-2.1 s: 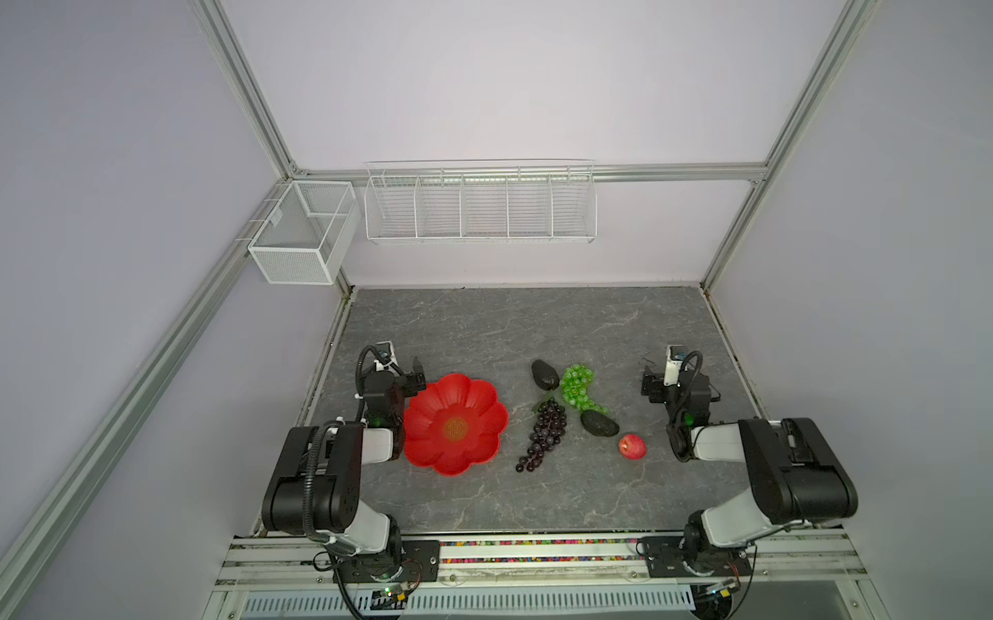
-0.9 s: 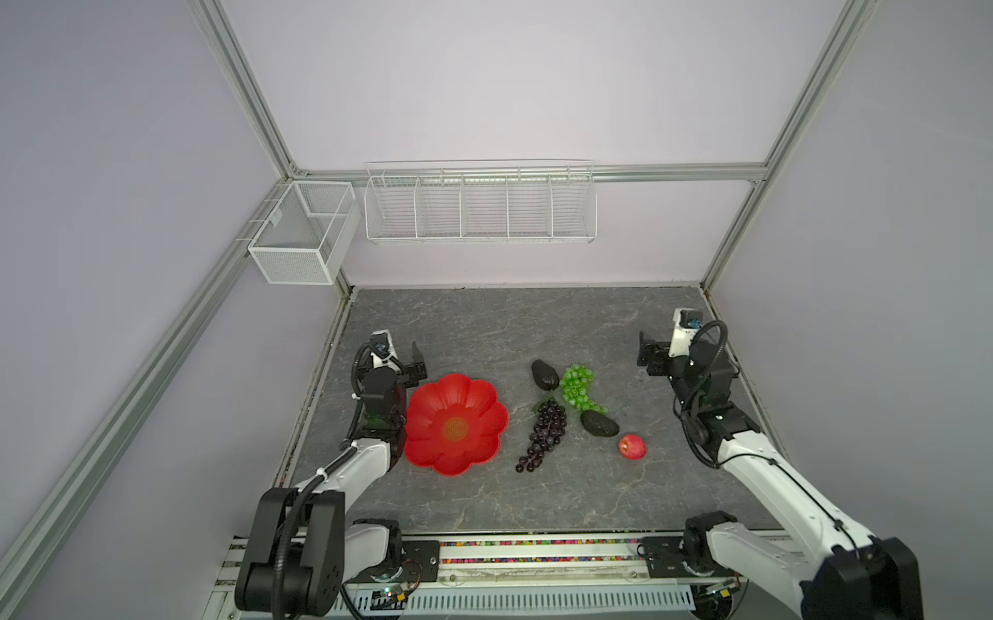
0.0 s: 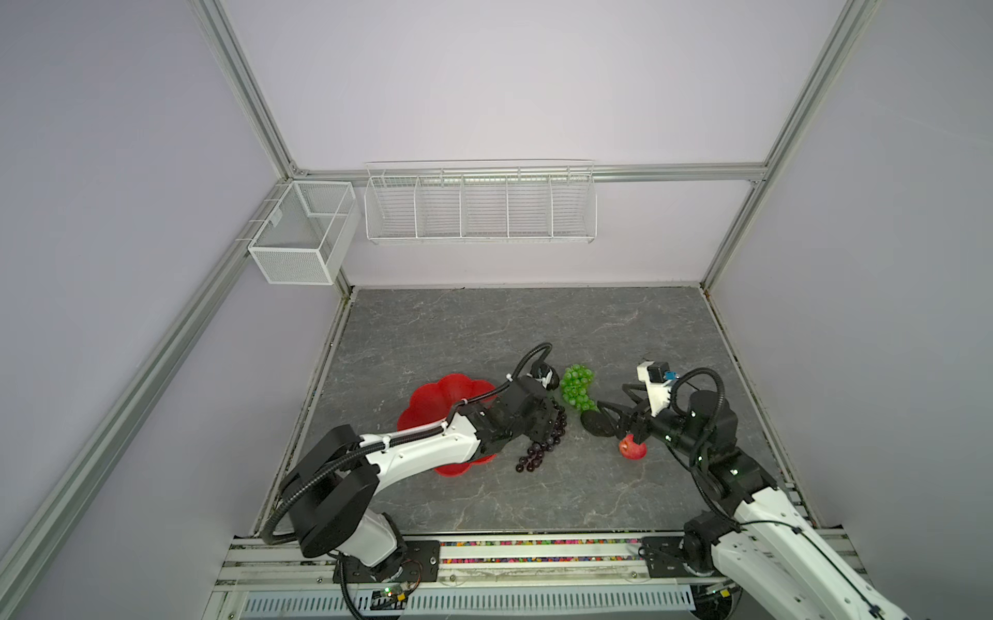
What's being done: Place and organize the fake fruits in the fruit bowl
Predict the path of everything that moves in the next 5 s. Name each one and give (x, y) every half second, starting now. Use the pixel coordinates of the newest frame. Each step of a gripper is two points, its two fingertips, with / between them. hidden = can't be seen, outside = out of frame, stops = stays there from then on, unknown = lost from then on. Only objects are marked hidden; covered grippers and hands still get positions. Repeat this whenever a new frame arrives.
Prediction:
dark purple grape bunch: (545, 432) (545, 432) (545, 434) (545, 436) (543, 436) (543, 435) (542, 434) (535, 431) (524, 422) (507, 384) (453, 403)
left gripper: (532, 401)/(560, 414) (543, 409)/(576, 431) (541, 415)/(573, 436) (541, 417)/(571, 437) (537, 417)/(568, 436) (538, 418)/(567, 435) (547, 421)/(558, 429) (543, 418)/(553, 426) (538, 405)/(549, 412) (502, 372)/(515, 376) (450, 393)/(462, 396)
right gripper: (597, 403)/(622, 386) (596, 403)/(619, 384) (596, 401)/(621, 383) (596, 401)/(621, 383) (596, 401)/(621, 383) (596, 401)/(621, 383) (596, 401)/(621, 383) (596, 401)/(621, 383) (596, 401)/(621, 383) (567, 434)/(587, 408) (548, 453)/(562, 419)

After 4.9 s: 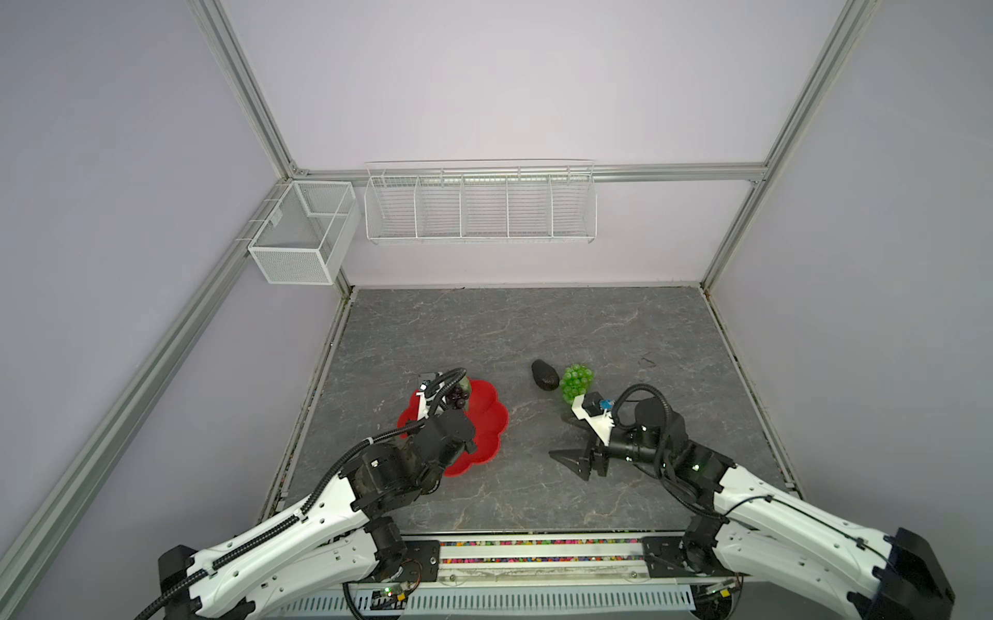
dark purple grape bunch: (453, 403) hidden hidden (444, 428) stops
green grape bunch: (580, 389) (580, 389) (580, 389) (580, 389) (580, 389) (580, 389) (580, 389) (580, 389) (580, 389) (570, 389) (551, 389)
left gripper: (450, 391)/(462, 394) (447, 408)/(459, 412) (442, 406)/(466, 414) (438, 401)/(474, 412) (462, 388)/(497, 399) (548, 360)/(579, 370) (562, 374)/(594, 383) (565, 381)/(595, 389) (573, 383)/(586, 388) (563, 380)/(577, 385) (545, 377)/(559, 383)
right gripper: (549, 453)/(563, 419) (540, 459)/(552, 422) (541, 457)/(553, 419) (541, 454)/(555, 417) (553, 439)/(572, 409) (594, 395)/(627, 383) (611, 391)/(645, 384) (611, 391)/(645, 384) (611, 391)/(645, 384) (608, 392)/(639, 384) (600, 395)/(630, 384)

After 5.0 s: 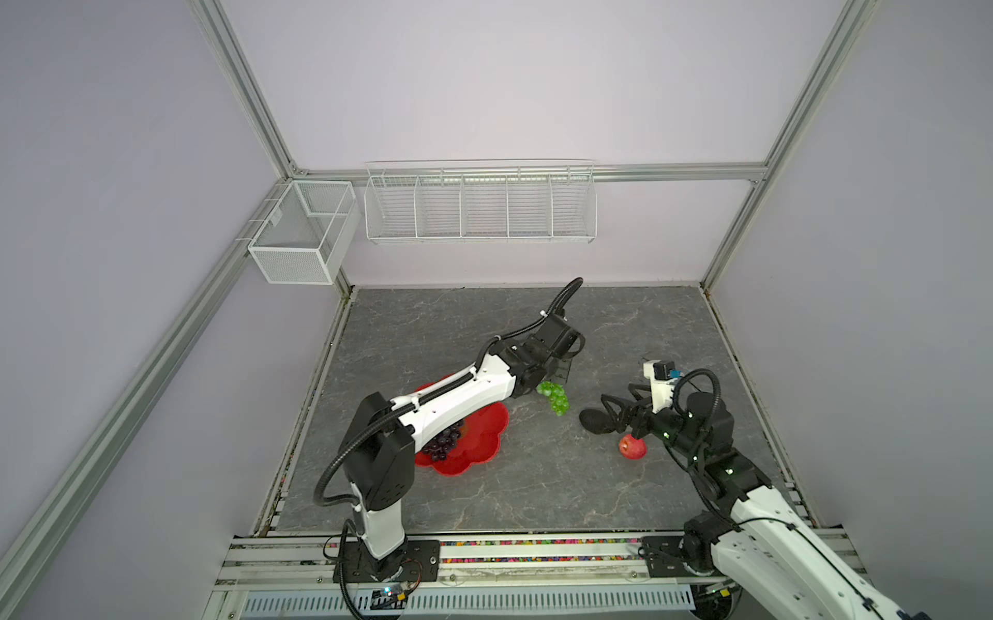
green grape bunch: (551, 389) (490, 429) (476, 426) stops
left gripper: (545, 377)/(559, 383) (486, 411)/(500, 417) (475, 410)/(489, 416) (476, 414)/(492, 420) (469, 410)/(501, 423) (474, 403)/(505, 416) (529, 381)/(554, 395) (527, 381)/(549, 392) (521, 381)/(543, 392) (515, 381)/(537, 392) (449, 405)/(474, 414)
right gripper: (600, 395)/(630, 384) (576, 414)/(593, 391) (573, 415)/(591, 391) (572, 416)/(591, 391) (571, 417)/(588, 392) (569, 417)/(588, 392) (563, 414)/(587, 393) (565, 412)/(588, 391) (565, 414)/(589, 393) (566, 415)/(590, 395) (557, 430)/(577, 403)

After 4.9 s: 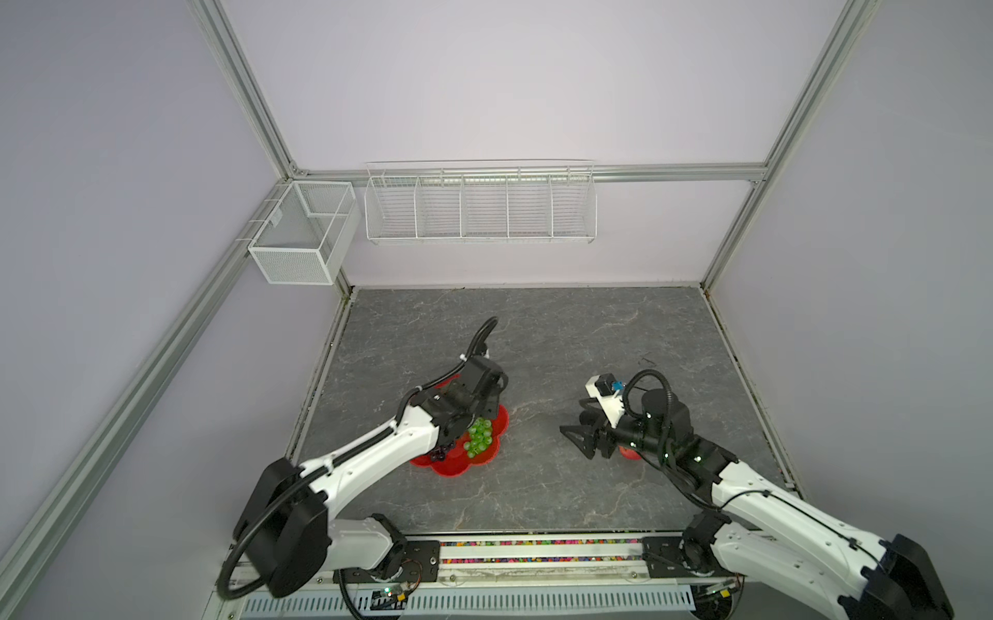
dark avocado: (597, 422) (597, 422) (597, 422) (597, 422) (597, 422) (602, 422) (611, 424) (617, 425) (622, 426) stops
left gripper: (466, 400)/(490, 409) (411, 415)/(436, 425) (408, 415)/(435, 426) (420, 406)/(453, 419) (518, 403)/(524, 420) (594, 405)/(581, 423) (609, 412)/(594, 429) (622, 417)/(605, 436) (634, 419)/(616, 441) stops
right gripper: (559, 428)/(580, 401) (552, 435)/(571, 406) (552, 433)/(572, 405) (558, 429)/(578, 402) (589, 430)/(612, 407) (610, 434)/(636, 417) (610, 436)/(636, 420) (611, 436)/(637, 420) (616, 436)/(642, 420) stops

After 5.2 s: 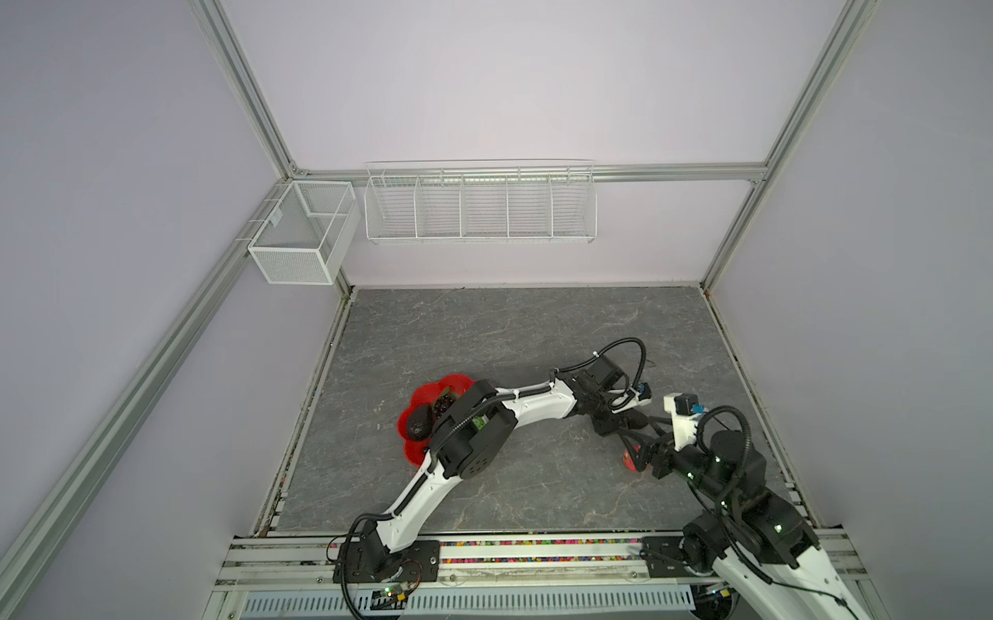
dark avocado: (628, 420) (590, 390) (532, 377) hidden hidden hidden (455, 392) stops
red apple: (636, 459) (636, 460) (636, 460) hidden (630, 459) (569, 428) (466, 435) (456, 452) stops
left gripper: (636, 411)/(622, 434) (590, 382)/(592, 402) (497, 379)/(520, 389) (448, 389)/(475, 399) (444, 391)/(476, 401) (431, 390)/(465, 403) (404, 407)/(432, 430) (390, 405)/(418, 427) (348, 405)/(392, 400) (344, 408)/(389, 400) (365, 374)/(414, 368)
right gripper: (619, 431)/(647, 419) (620, 429)/(653, 421) (619, 437)/(653, 436) (616, 451)/(646, 447) (621, 462)/(638, 445) (563, 433)/(581, 416) (461, 440)/(474, 421) (465, 436)/(485, 422) (554, 375)/(593, 368) (631, 380)/(685, 374) (645, 371)/(696, 370)

